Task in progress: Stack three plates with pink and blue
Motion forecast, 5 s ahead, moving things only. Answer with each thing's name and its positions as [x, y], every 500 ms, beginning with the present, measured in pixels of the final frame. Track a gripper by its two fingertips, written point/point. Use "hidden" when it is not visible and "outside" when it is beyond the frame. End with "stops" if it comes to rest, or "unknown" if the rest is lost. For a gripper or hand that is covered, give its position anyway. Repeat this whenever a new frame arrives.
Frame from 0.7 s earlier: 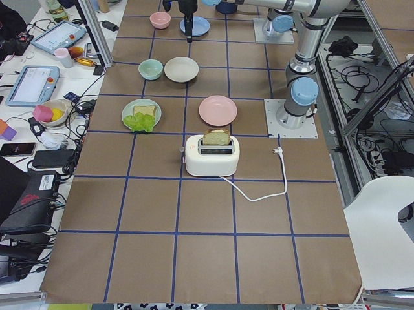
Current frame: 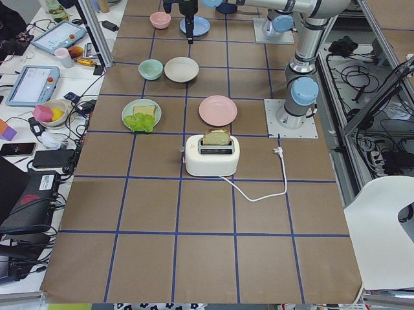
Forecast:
pink plate: [218, 110] [218, 110] [218, 110] [218, 110] [212, 107] [207, 104] [200, 100] [187, 79] [177, 62] [179, 63] [179, 65]
blue plate: [195, 26] [195, 26] [195, 26] [195, 26] [195, 26] [195, 26] [195, 26] [191, 23] [188, 20] stops
right gripper: [191, 44]/[191, 41] [198, 60]/[198, 57] [206, 77]/[205, 73] [213, 93]/[212, 89] [209, 91]/[209, 88] [205, 89]/[205, 86] [201, 86]/[201, 84] [188, 66]/[188, 64] [178, 49]/[178, 47] stops
left gripper: outside outside outside [196, 7]/[196, 4] [195, 11]/[195, 8] [193, 15]/[193, 13] [192, 19]/[192, 17] [189, 15]/[189, 12] [186, 11]/[186, 9] stops

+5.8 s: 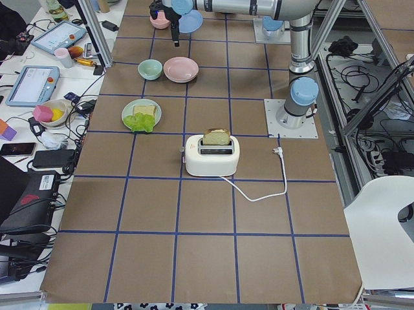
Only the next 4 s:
blue plate: [188, 21] [184, 34] [180, 48] [179, 56] [179, 62] [180, 67] stops
right gripper: [177, 46]/[177, 44] [183, 50]/[183, 48] [189, 54]/[189, 51] stops
left gripper: [186, 12]/[186, 10] [183, 24]/[183, 23] [180, 37]/[180, 35] [179, 45]/[179, 43] [179, 48]/[179, 45] [179, 47]/[179, 45] [181, 40]/[181, 37] [183, 31]/[183, 29] [185, 23]/[185, 20]

